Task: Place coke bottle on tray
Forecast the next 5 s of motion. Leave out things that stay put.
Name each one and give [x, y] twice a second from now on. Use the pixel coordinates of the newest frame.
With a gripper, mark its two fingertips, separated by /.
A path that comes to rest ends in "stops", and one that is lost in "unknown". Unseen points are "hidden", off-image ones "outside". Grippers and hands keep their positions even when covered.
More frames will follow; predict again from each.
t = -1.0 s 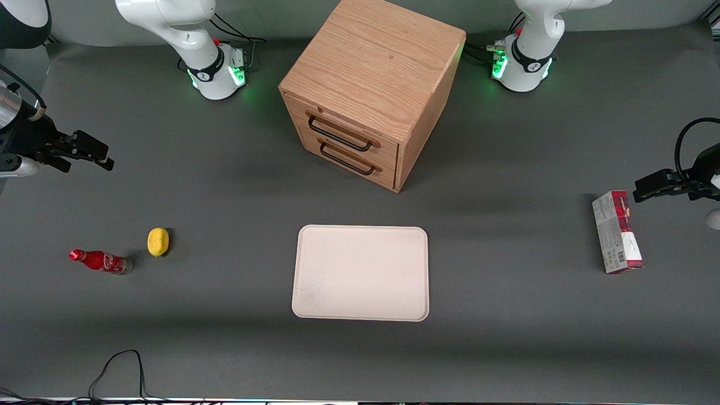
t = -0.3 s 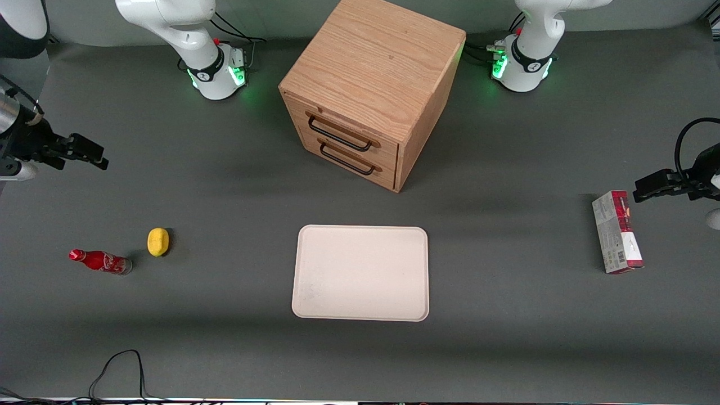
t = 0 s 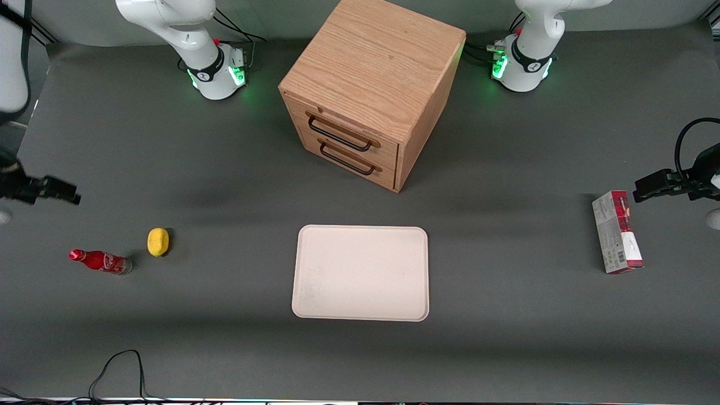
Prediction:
red coke bottle: [103, 262] [103, 262] [103, 262] [103, 262] [105, 262] [100, 257] [98, 231] [201, 235] [265, 256] [298, 276] [303, 286]
gripper: [38, 200]/[79, 200] [38, 247]/[75, 244] [58, 259]/[92, 256] [72, 261]/[100, 258] [85, 260]/[96, 259] [80, 257]/[91, 257] [72, 226]/[86, 228] [176, 224]/[192, 226] [254, 249]/[268, 250] [284, 270]/[297, 270] [292, 282]/[304, 282]

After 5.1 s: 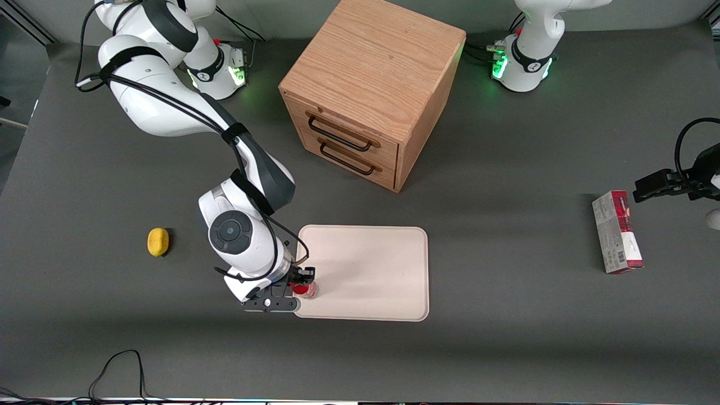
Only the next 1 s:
gripper: [291, 283]/[304, 283] [275, 285]/[310, 285] [177, 254]/[216, 254]

